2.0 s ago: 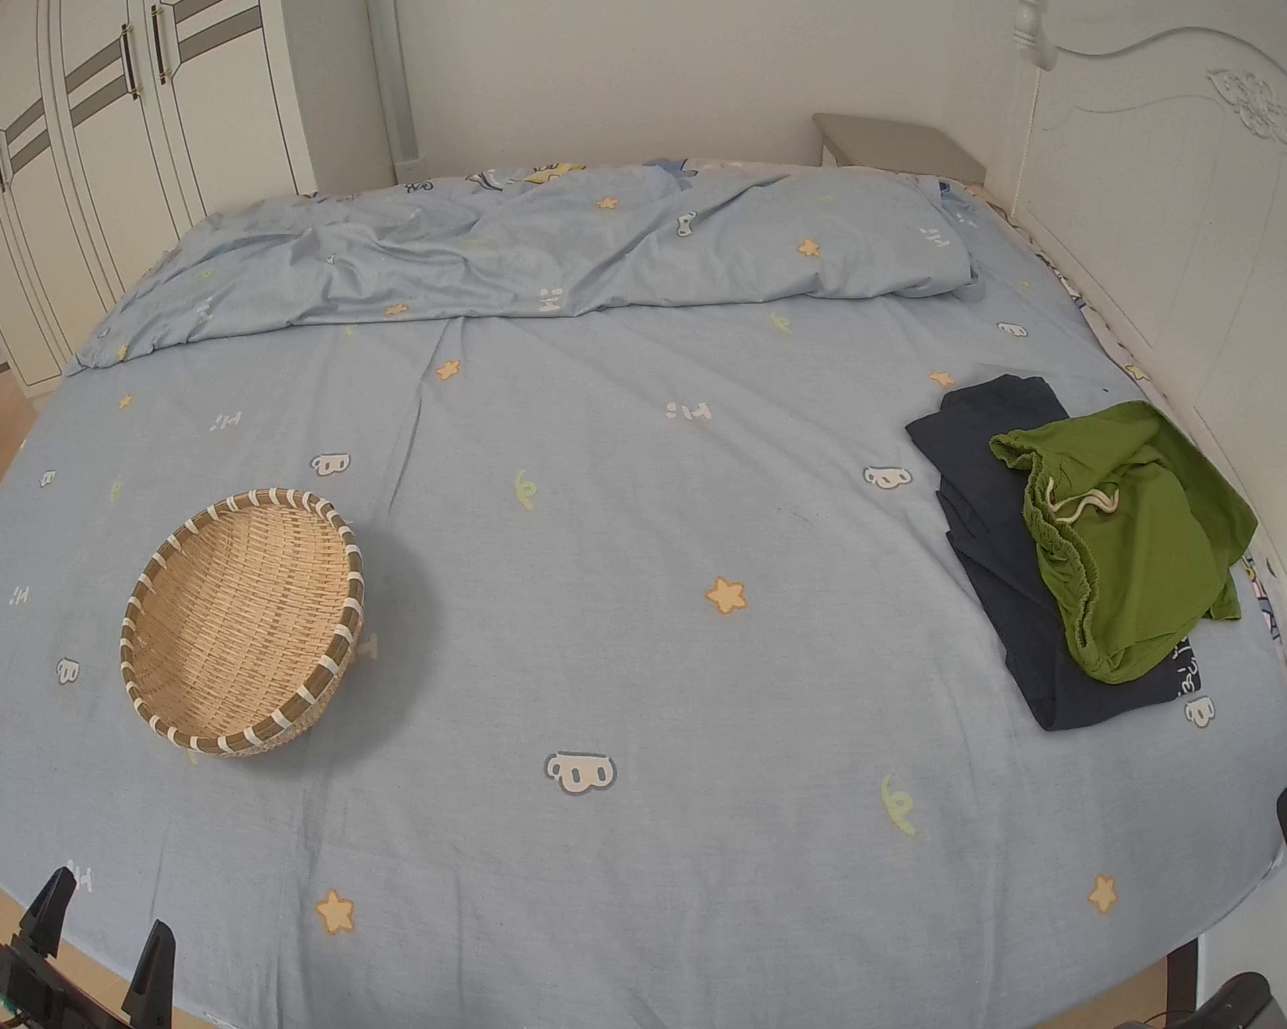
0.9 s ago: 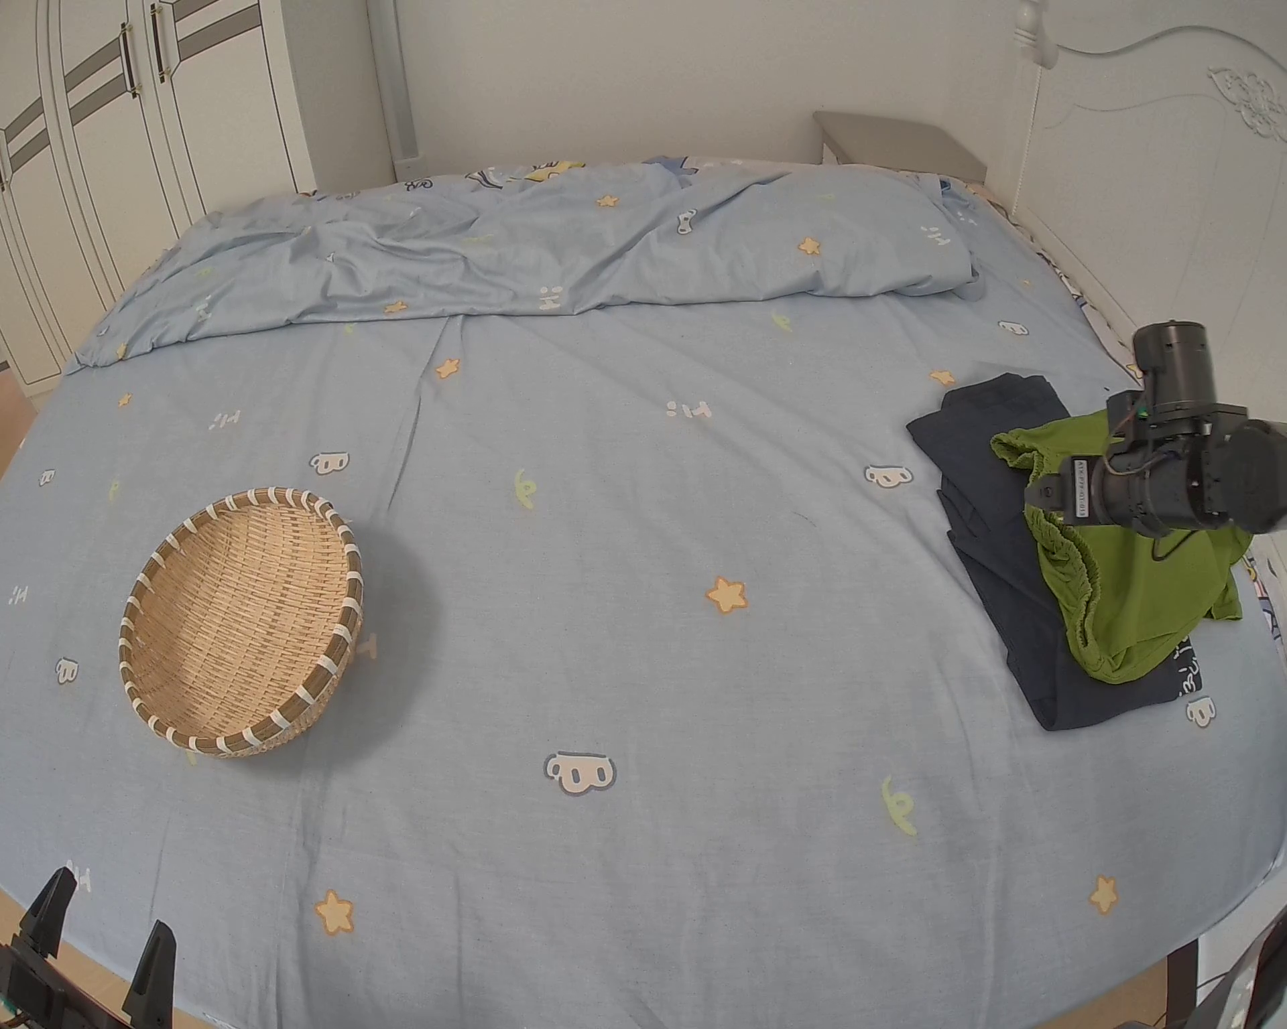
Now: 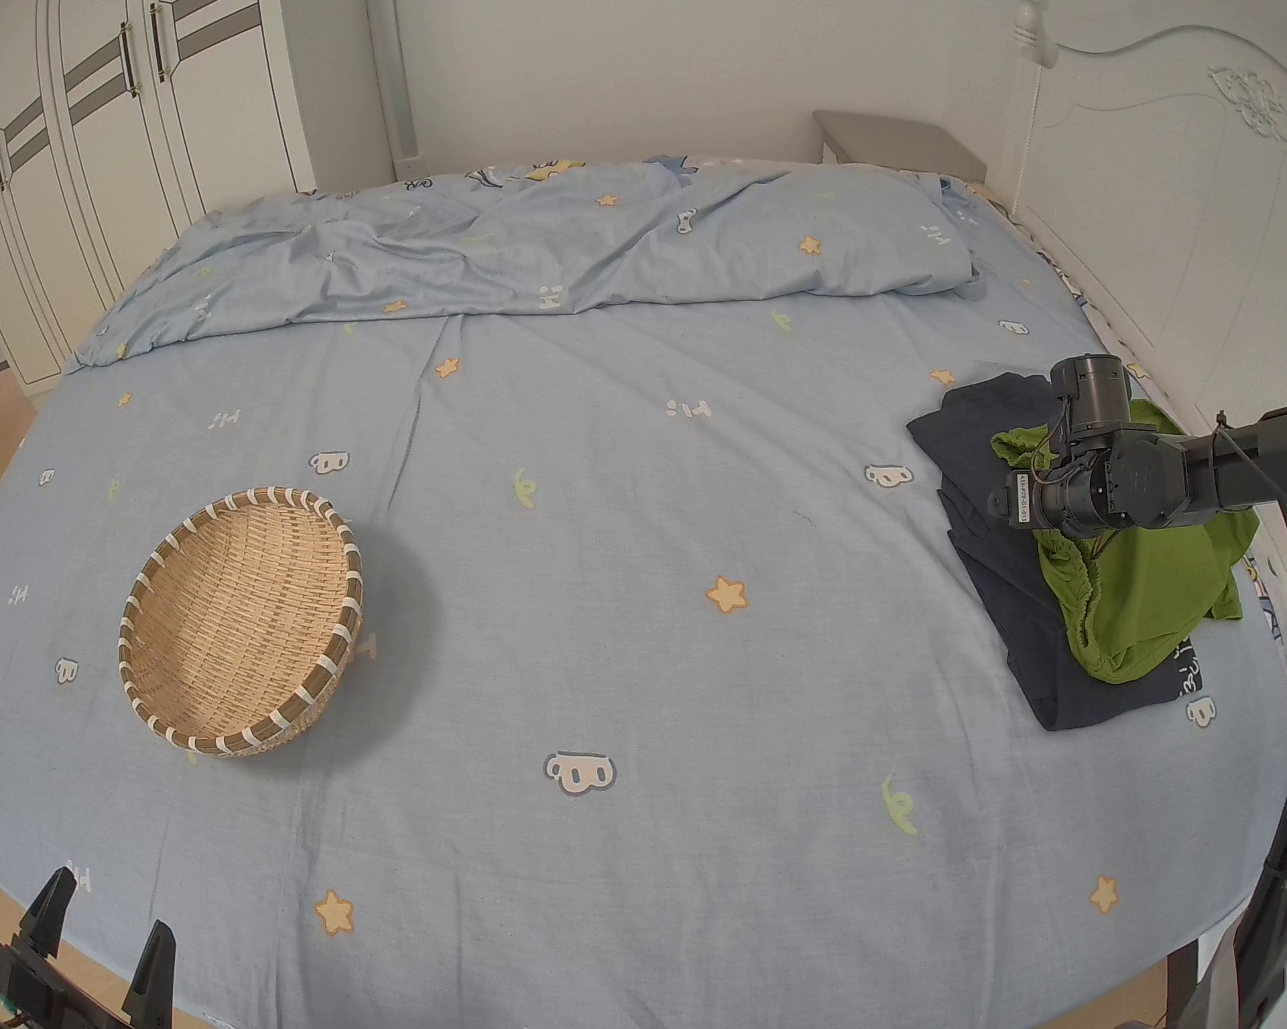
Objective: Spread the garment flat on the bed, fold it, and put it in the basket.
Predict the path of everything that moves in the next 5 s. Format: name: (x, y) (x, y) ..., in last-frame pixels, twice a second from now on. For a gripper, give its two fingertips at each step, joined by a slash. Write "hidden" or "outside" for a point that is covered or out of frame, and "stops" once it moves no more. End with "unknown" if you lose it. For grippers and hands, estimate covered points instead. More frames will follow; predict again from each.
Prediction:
green drawstring shorts: (1130, 535) (1128, 535) (1084, 558) (1039, 581) (962, 606) (792, 637) (766, 655) stops
robot's left gripper: (65, 864)/(156, 919) (65, 864)/(156, 919) (65, 864)/(156, 919) (65, 864)/(156, 919) (65, 864)/(156, 919) (65, 864)/(156, 919) (65, 865)/(157, 920) (59, 858)/(147, 915) (85, 763)/(142, 825) (295, 762)/(356, 776) (422, 814)/(478, 801)
robot's right gripper: (987, 509)/(1067, 504) (1023, 503)/(1032, 502) (1025, 506)/(1034, 506) (970, 463)/(981, 463) (819, 456)/(832, 460) (559, 479)/(575, 483) (456, 545)/(604, 570) (568, 525)/(709, 562) (782, 511)/(887, 565) (918, 565)/(993, 603) (962, 592)/(1026, 622)

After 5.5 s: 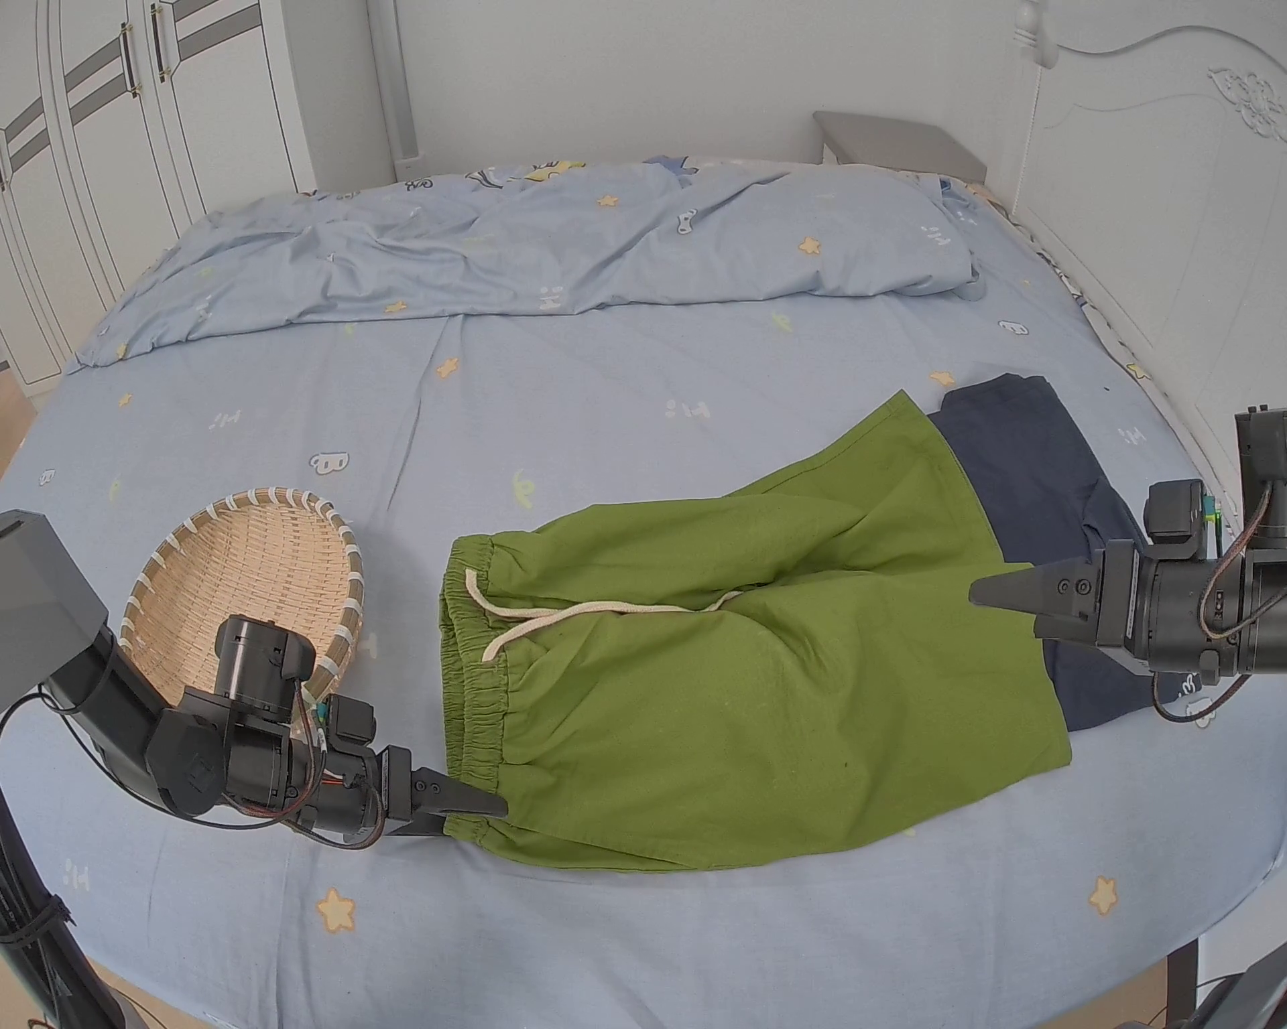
green drawstring shorts: (766, 655) (747, 669) (727, 685) (722, 686) (722, 685) (717, 702) (711, 724) (705, 745) (705, 752) stops
robot's left gripper: (454, 819)/(497, 800) (456, 814)/(462, 811) (385, 838)/(390, 834) (377, 831)/(382, 828) (380, 821)/(385, 818) (380, 820)/(385, 817) (358, 822)/(362, 818) (317, 887)/(321, 883) (323, 928)/(327, 926) (298, 918)/(334, 889) (270, 717)/(290, 645)
robot's right gripper: (967, 596)/(1030, 625) (963, 618)/(1027, 645) (987, 744)/(1044, 756) (988, 824)/(1040, 827) (977, 818)/(1023, 826) (977, 818)/(992, 826) (993, 832)/(996, 834) (986, 892)/(990, 892) (987, 899)/(992, 898) (971, 886)/(1015, 884) (1006, 790)/(1046, 781)

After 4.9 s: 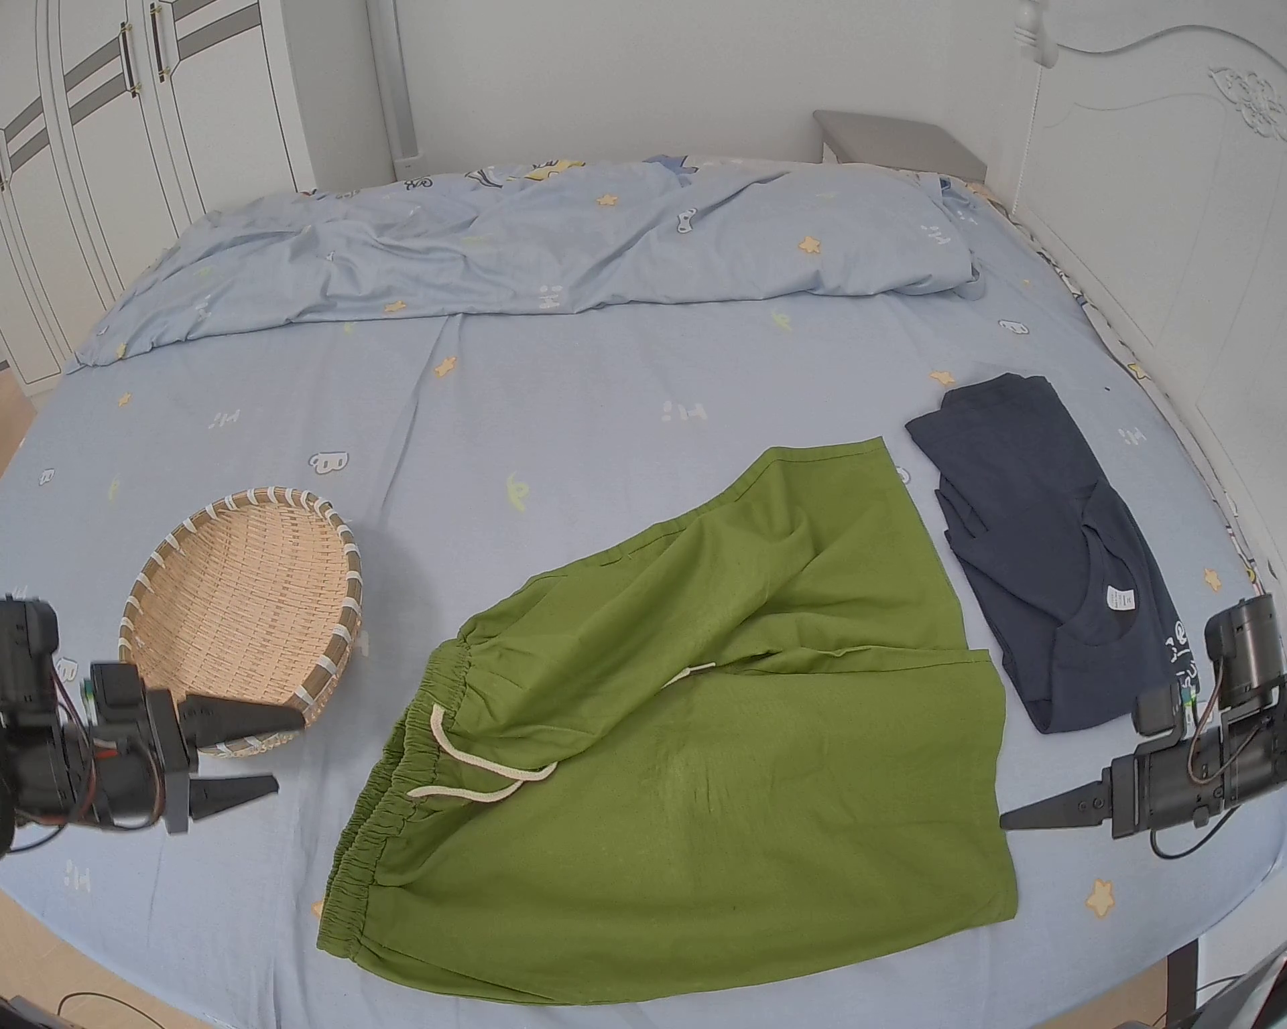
green drawstring shorts: (708, 758) (708, 758) (708, 758) (709, 758) (711, 759) (712, 760) (712, 760) (712, 760) (707, 755) (685, 730) (672, 709)
woven wicker basket: (241, 621) (241, 621) (241, 621) (241, 621) (241, 621) (240, 623) (238, 613) (237, 604) (232, 606) (207, 592) (198, 584)
robot's left gripper: (271, 779)/(293, 715) (353, 599)/(388, 516) (481, 628)/(537, 561) (547, 703)/(613, 640) (499, 684)/(556, 609) (417, 663)/(461, 586) (431, 674)/(474, 614) (432, 695)/(474, 653) (450, 661)/(454, 656) (410, 545)/(413, 540) (393, 464)/(396, 459)
robot's right gripper: (998, 825)/(1039, 818) (1015, 681)/(1049, 667) (1003, 683)/(1036, 664) (994, 691)/(1030, 673) (991, 693)/(1027, 676) (986, 705)/(1022, 685) (983, 711)/(1019, 689) (983, 712)/(1018, 691) (983, 711)/(1018, 690) (987, 656)/(1024, 640) (943, 479)/(986, 483)

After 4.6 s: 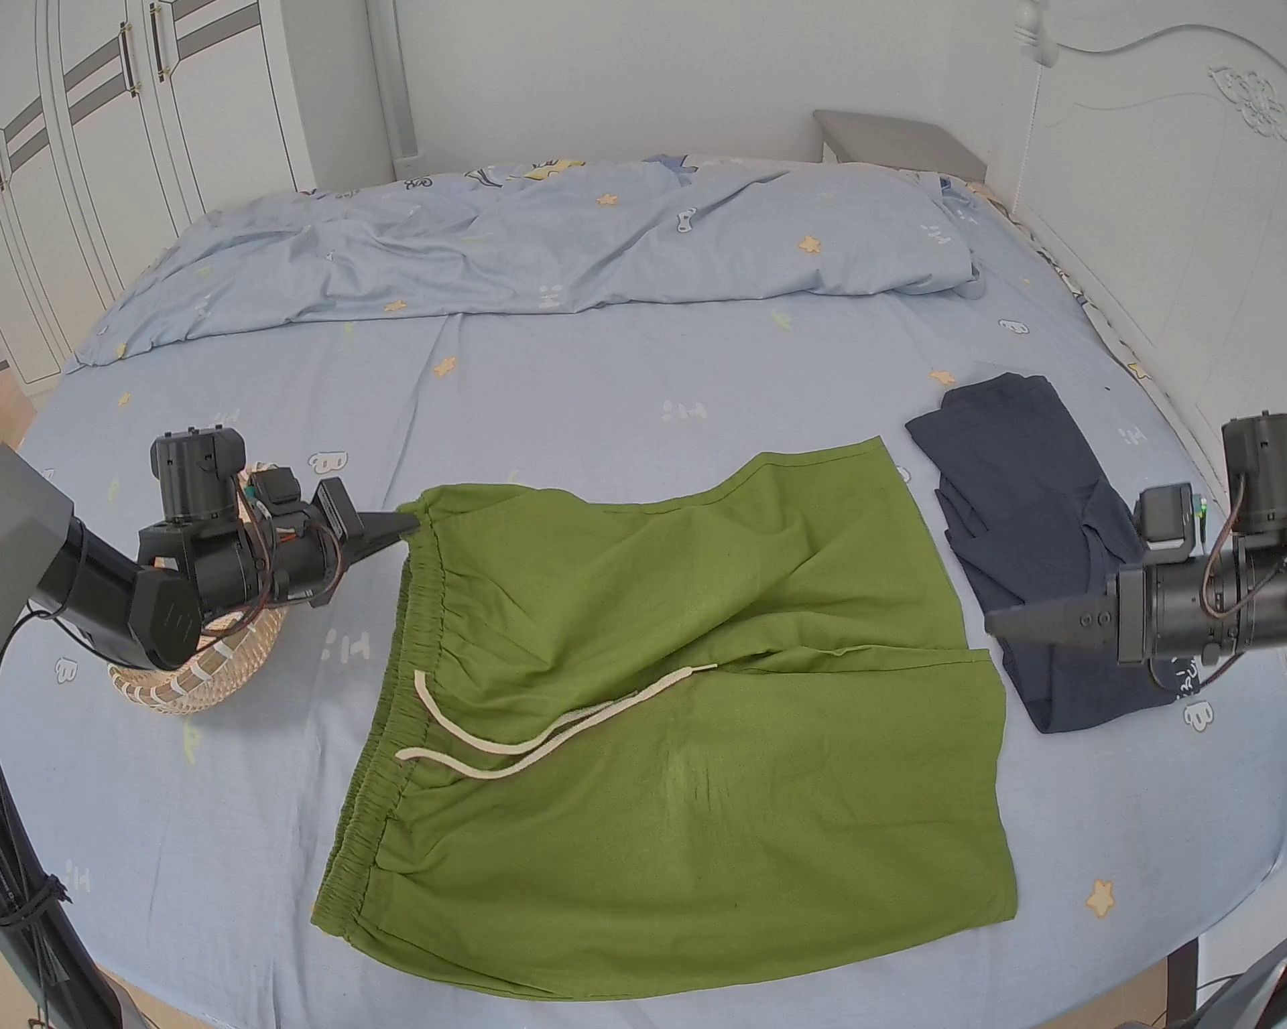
green drawstring shorts: (680, 723) (670, 705) stops
robot's left gripper: (401, 520)/(405, 514) (392, 466)/(396, 461) (383, 473)/(387, 468) (381, 476)/(385, 471) (386, 481)/(389, 476) (388, 485)/(392, 481) (384, 488)/(388, 484) (382, 483)/(386, 478) (365, 506)/(413, 455) (370, 517)/(423, 459) (331, 728)/(382, 670)
robot's right gripper: (983, 625)/(1021, 613) (930, 456)/(974, 463) (897, 456)/(946, 465) (872, 457)/(921, 467) (843, 481)/(892, 490) (862, 493)/(874, 495) (885, 488)/(888, 489) (902, 480)/(906, 481) (875, 466)/(924, 485) (917, 455)/(967, 479) (968, 588)/(1018, 608)

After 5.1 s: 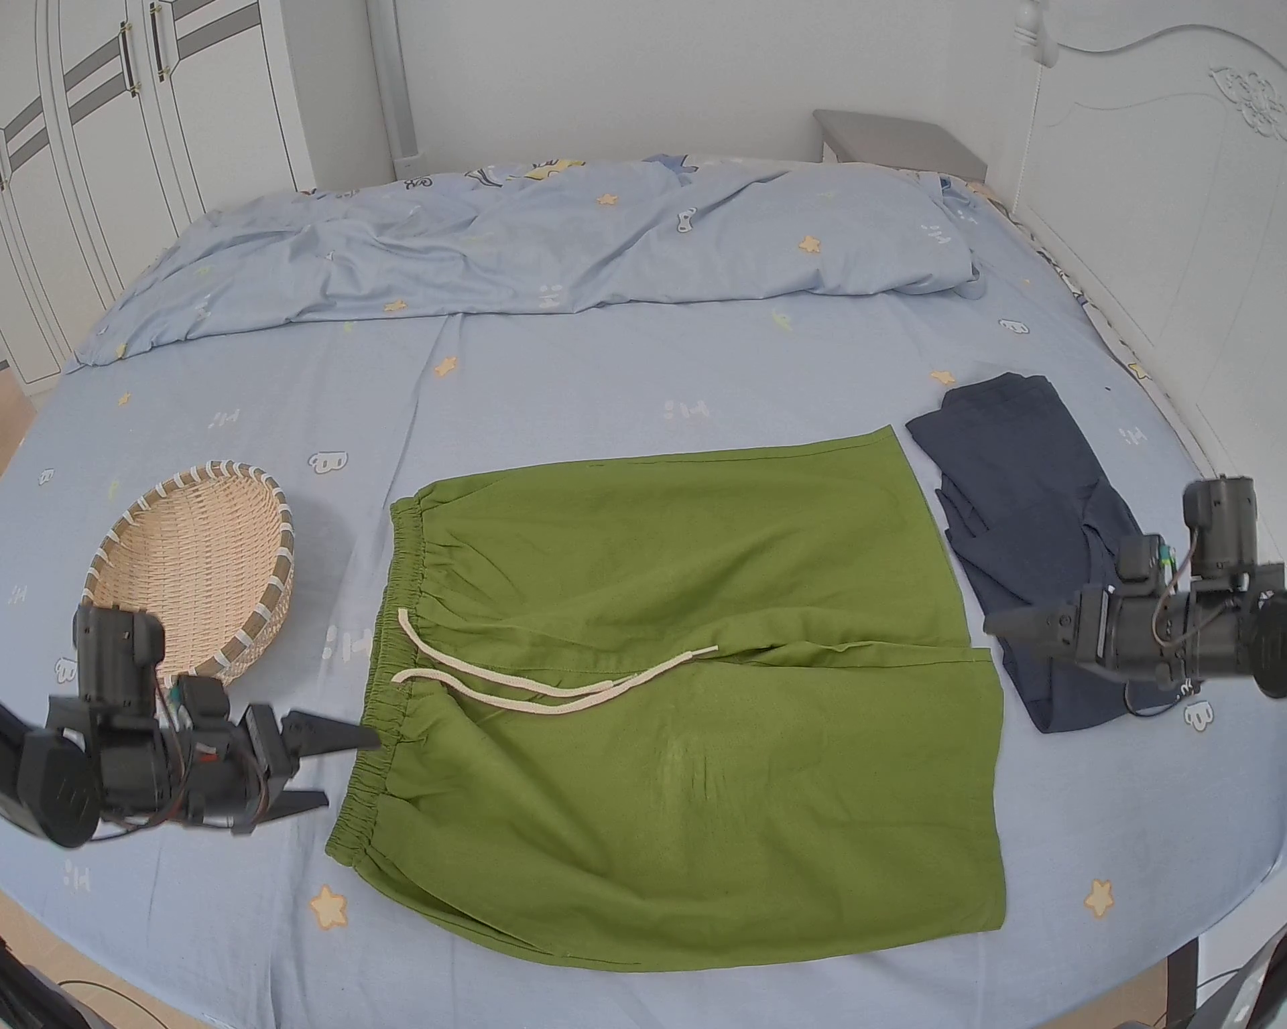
green drawstring shorts: (670, 699) (670, 699) (670, 708) (670, 719) (670, 738) stops
woven wicker basket: (187, 583) (187, 583) (185, 590) (183, 599) (179, 613) stops
robot's left gripper: (321, 784)/(370, 728) (314, 874)/(360, 837) (326, 864)/(366, 820) (326, 866)/(364, 823) (322, 895)/(361, 851) (324, 906)/(367, 867) (335, 884)/(379, 846) (353, 881)/(360, 875) (337, 900)/(341, 896) stops
robot's right gripper: (980, 626)/(1029, 644) (1019, 687)/(1062, 694) (1020, 687)/(1063, 693) (1019, 687)/(1061, 694) (1017, 690)/(1060, 697) (1016, 691)/(1059, 698) (1014, 694)/(1057, 701) (1010, 713)/(1054, 719) (993, 858)/(1041, 852) (963, 986)/(1016, 960) (938, 975)/(984, 951)

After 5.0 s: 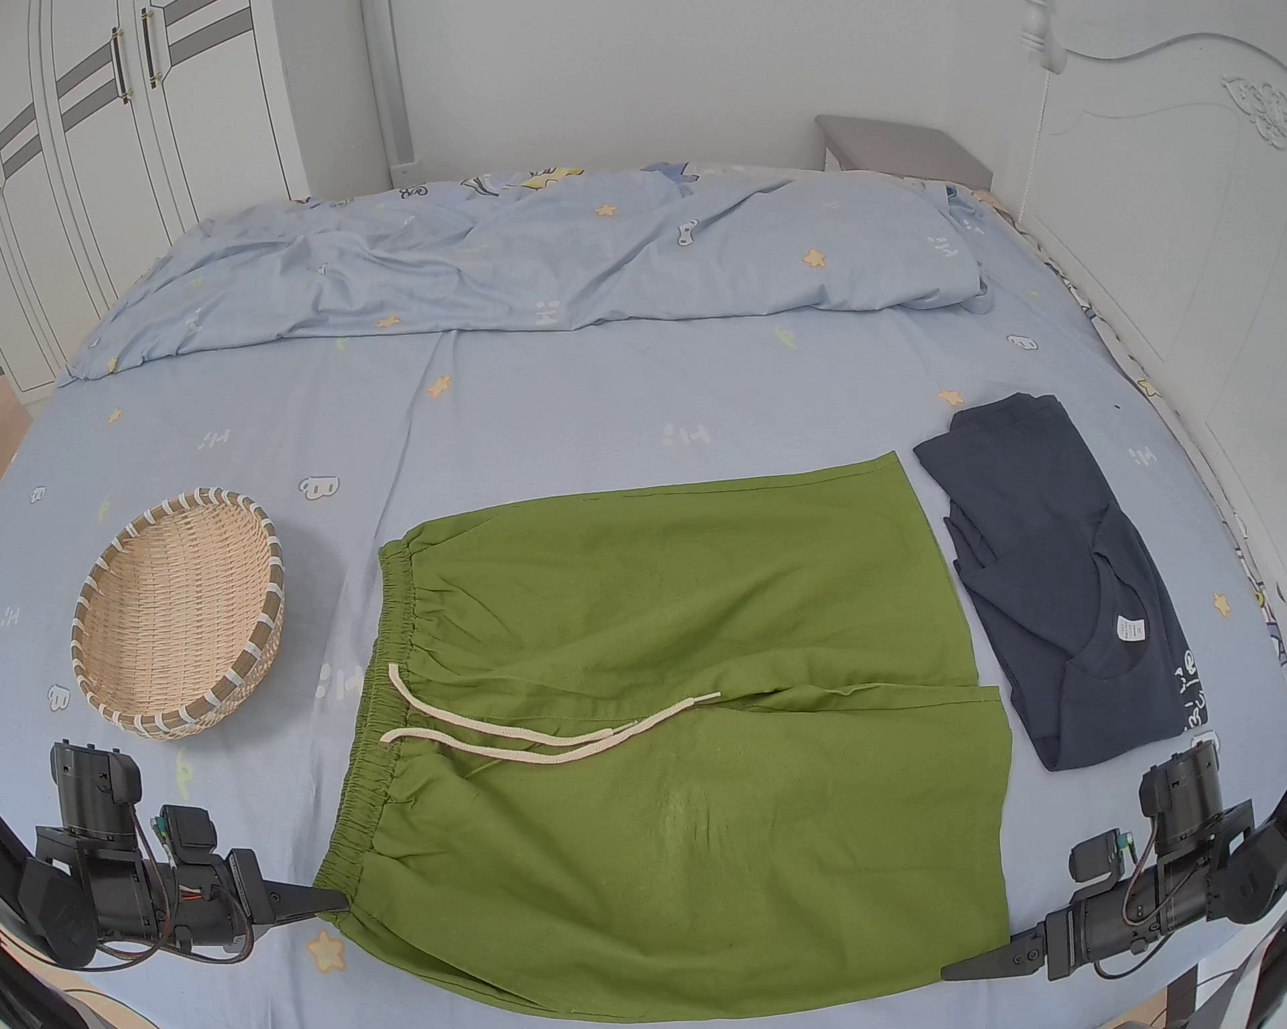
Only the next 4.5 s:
green drawstring shorts: (668, 744) (668, 744) (669, 747) (673, 747) (677, 734) (678, 669) (677, 606) stops
robot's left gripper: (333, 896)/(337, 892) (333, 896)/(338, 893) (334, 897)/(338, 894) (334, 921)/(338, 918) (325, 893)/(330, 888) (287, 671)/(292, 662) (315, 534)/(320, 524) (351, 501)/(355, 491) (367, 510)/(371, 502) (365, 528)/(370, 520)
robot's right gripper: (938, 975)/(984, 951) (932, 984)/(977, 965) (971, 964)/(975, 963) (989, 1005)/(994, 1004) (1016, 916)/(1021, 915) (1038, 667)/(1041, 668) (992, 469)/(996, 473) (953, 443)/(957, 446) (952, 450)/(956, 454) (926, 485)/(930, 489)

